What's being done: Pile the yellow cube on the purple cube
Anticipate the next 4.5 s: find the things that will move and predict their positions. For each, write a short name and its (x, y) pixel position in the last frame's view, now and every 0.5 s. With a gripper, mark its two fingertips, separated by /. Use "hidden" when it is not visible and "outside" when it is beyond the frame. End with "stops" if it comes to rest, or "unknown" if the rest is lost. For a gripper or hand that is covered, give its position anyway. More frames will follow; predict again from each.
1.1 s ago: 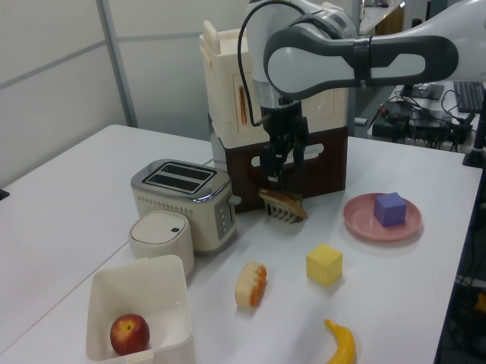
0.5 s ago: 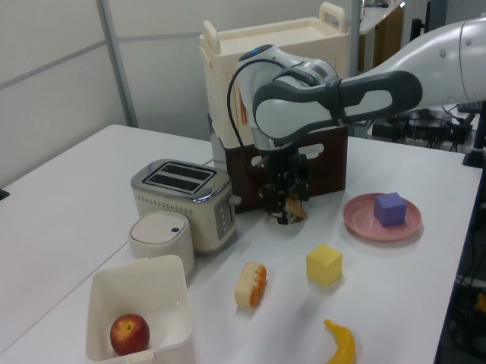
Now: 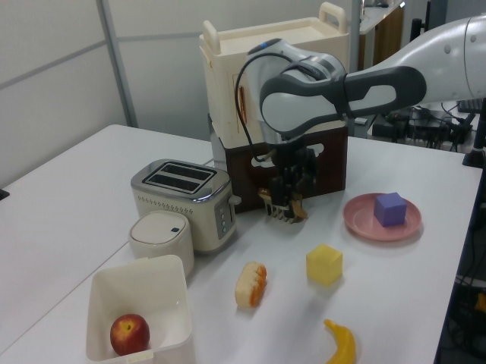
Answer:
yellow cube: (324, 265) (324, 265) (324, 265) (330, 233) (349, 181) (378, 181) (388, 185) (392, 187) stops
gripper: (311, 195)/(290, 217) (331, 229)/(314, 253) (338, 248)/(322, 273) (329, 239)/(320, 253) (365, 169)/(357, 179) (392, 176)/(385, 185) (401, 177)/(395, 186) (405, 177)/(397, 189) (402, 165)/(391, 180) (366, 142)/(350, 159)

